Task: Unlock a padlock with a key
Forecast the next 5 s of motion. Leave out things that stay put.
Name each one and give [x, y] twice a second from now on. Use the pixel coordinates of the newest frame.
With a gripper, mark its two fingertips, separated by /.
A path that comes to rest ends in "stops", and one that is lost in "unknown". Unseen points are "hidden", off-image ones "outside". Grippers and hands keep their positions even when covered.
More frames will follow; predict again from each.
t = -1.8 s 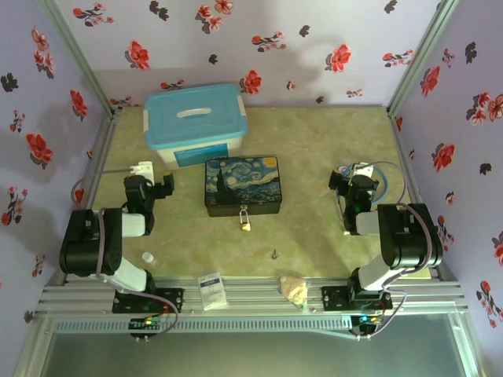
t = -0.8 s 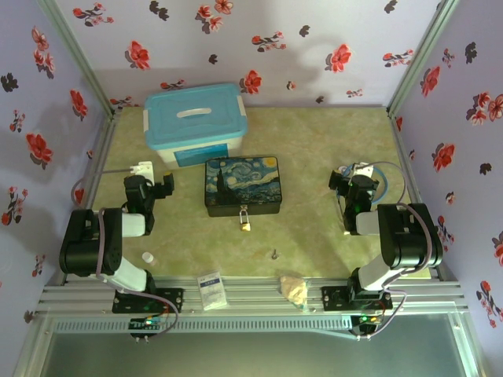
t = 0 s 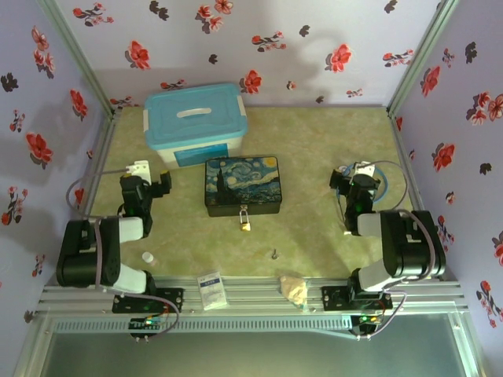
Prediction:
robot's left gripper: [132, 174]/[160, 170] [119, 167]/[146, 155] [165, 188]/[185, 180] [208, 209]/[226, 206] [222, 217]/[240, 213] [222, 216]/[240, 212] [221, 218]/[239, 213] [227, 220]/[246, 217] [243, 219]/[257, 219] [255, 214]/[262, 214] [254, 210]/[254, 210]
robot's right gripper: [342, 170]/[369, 176] [347, 159]/[373, 170] [300, 194]/[321, 198] [279, 231]/[294, 231] [270, 251]/[281, 250] [270, 254]/[278, 253] [274, 254]/[276, 253] [279, 250]/[279, 250] [275, 245]/[275, 245] [258, 225]/[258, 225] [254, 221]/[257, 219]

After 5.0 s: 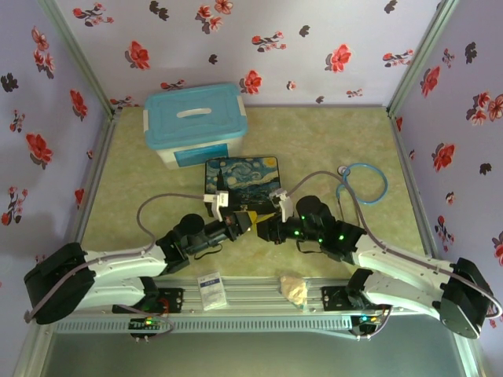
small metal key: hidden [248, 206] [242, 200] [240, 198] [240, 197] [240, 197] [248, 200] [259, 206] [267, 212] [275, 219] [273, 226]
robot's left gripper: [254, 211]/[254, 211] [242, 195]/[242, 195] [240, 188]/[240, 188] [240, 186]/[240, 186] [238, 183]/[238, 183] [238, 183]/[238, 183] [220, 189]/[233, 184] [222, 214]/[241, 209] [235, 222]/[249, 221] [243, 221]/[250, 221] [249, 220]/[252, 220]
robot's right gripper: [253, 222]/[258, 219] [252, 201]/[261, 195] [246, 197]/[247, 193] [243, 196]/[242, 194] [243, 195]/[243, 194] [243, 194]/[243, 194] [250, 197]/[250, 197] [268, 208]/[268, 208] [276, 214]/[276, 214] [279, 217]/[279, 217] [276, 223]/[276, 223]

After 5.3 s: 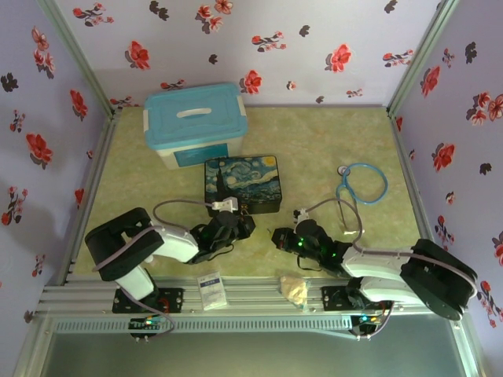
brass padlock: [248, 219] [250, 217] [251, 215] [252, 213] [252, 212] [252, 210] [252, 209] [252, 208] [253, 206] stops
small metal key: [270, 232] [263, 228] [260, 226] [260, 224] [262, 222] [261, 219] [261, 217] [261, 216] [262, 214] stops
robot's left gripper: [251, 219]/[253, 218] [252, 217]/[254, 216] [254, 215]/[255, 214] [255, 213]/[256, 212] [255, 213]/[256, 211] [254, 211]/[255, 210] [256, 209]/[257, 208] [255, 208]/[256, 207] [256, 208]/[257, 207] [258, 205]/[259, 204] [257, 204]/[258, 202]
robot's right gripper: [272, 231]/[272, 231] [266, 226]/[266, 226] [262, 228]/[262, 228] [262, 226]/[262, 226] [264, 223]/[264, 223] [263, 220]/[263, 220] [264, 218]/[264, 218] [263, 217]/[263, 217] [264, 214]/[264, 214] [265, 210]/[265, 210] [264, 208]/[264, 208]

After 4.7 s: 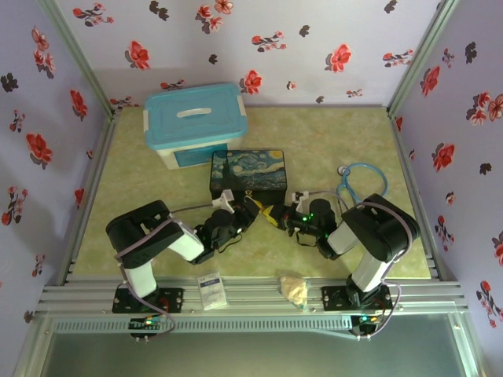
brass padlock: [255, 203] [254, 204] [256, 205] [258, 209] [259, 211] [259, 212] [259, 214] [257, 214] [255, 214] [255, 215] [251, 217]
small metal key: [263, 210] [261, 211] [263, 212] [265, 217] [266, 220] [266, 221] [266, 223] [265, 224] [264, 223] [263, 224] [259, 227]
robot's left gripper: [259, 204]/[260, 203] [257, 205]/[258, 203] [258, 204]/[258, 202] [263, 212]/[264, 211] [263, 213]/[263, 211] [262, 213]/[263, 212] [261, 216]/[262, 215] [261, 216]/[262, 215] [260, 216]/[261, 214] [258, 217]/[259, 215] [253, 218]/[255, 216]
robot's right gripper: [265, 209]/[265, 209] [263, 210]/[263, 210] [264, 206]/[265, 212] [273, 208]/[274, 210] [270, 217]/[272, 219] [268, 216]/[269, 217] [271, 222]/[279, 221] [265, 231]/[273, 228] [264, 224]/[265, 223] [261, 226]/[263, 225] [257, 227]/[258, 227]

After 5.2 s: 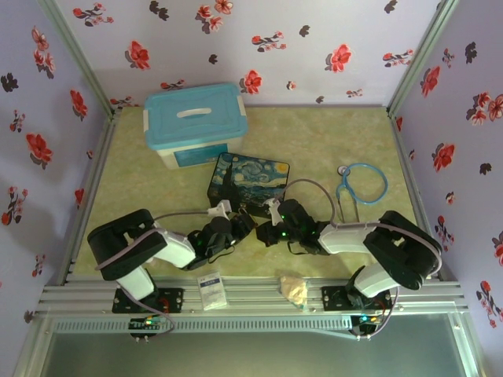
brass padlock: [248, 218] [244, 221] [239, 218] stops
small metal key: [257, 228] [251, 232] hidden hidden [246, 232] [246, 232] hidden hidden hidden hidden hidden
robot's left gripper: [251, 219]/[253, 217] [247, 221]/[248, 220] [240, 219]/[243, 218] [240, 218]/[242, 217] [232, 223]/[238, 221] [230, 224]/[240, 222] [240, 221]/[247, 220] [233, 223]/[240, 223] [235, 222]/[240, 222] [231, 224]/[239, 225] [240, 228]/[250, 230]
robot's right gripper: [255, 228]/[256, 227] [254, 227]/[259, 225] [263, 217]/[270, 217] stops

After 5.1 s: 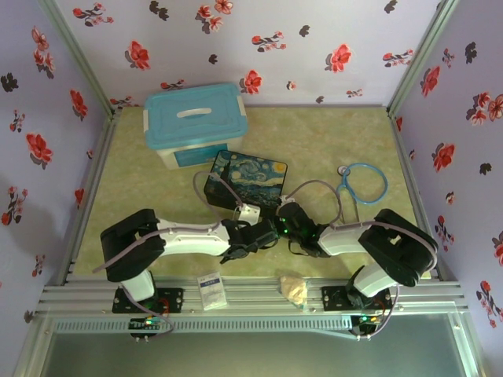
Starry Night tin box: [246, 184] [245, 184] [245, 184] [245, 184] [245, 184] [245, 185] [247, 182] [248, 180] [250, 177] [251, 177] [253, 174]
brass padlock: [239, 219] [240, 221] [238, 220] [236, 219] [239, 220] [243, 221] [244, 217] [246, 213] [247, 210] [249, 208] [251, 205]
small metal key: hidden [238, 233] hidden hidden hidden hidden hidden hidden [240, 220] [241, 218] [244, 214]
robot's left gripper: [239, 227]/[250, 230] [217, 208]/[235, 208] [208, 218]/[224, 215] [206, 215]/[222, 213] [198, 206]/[218, 203] [200, 184]/[222, 182] [207, 181]/[222, 180] [208, 181]/[220, 180] [208, 180]/[218, 179] [205, 184]/[221, 181] [213, 180]/[224, 177]
robot's right gripper: [263, 219]/[271, 219] [247, 220]/[257, 220] [230, 223]/[241, 221] [231, 224]/[238, 222] [233, 224]/[236, 224] [239, 225]/[241, 225] [242, 221]/[243, 222] [242, 216]/[243, 217] [246, 211]/[247, 212] [247, 210]/[248, 211] [250, 204]/[251, 205]

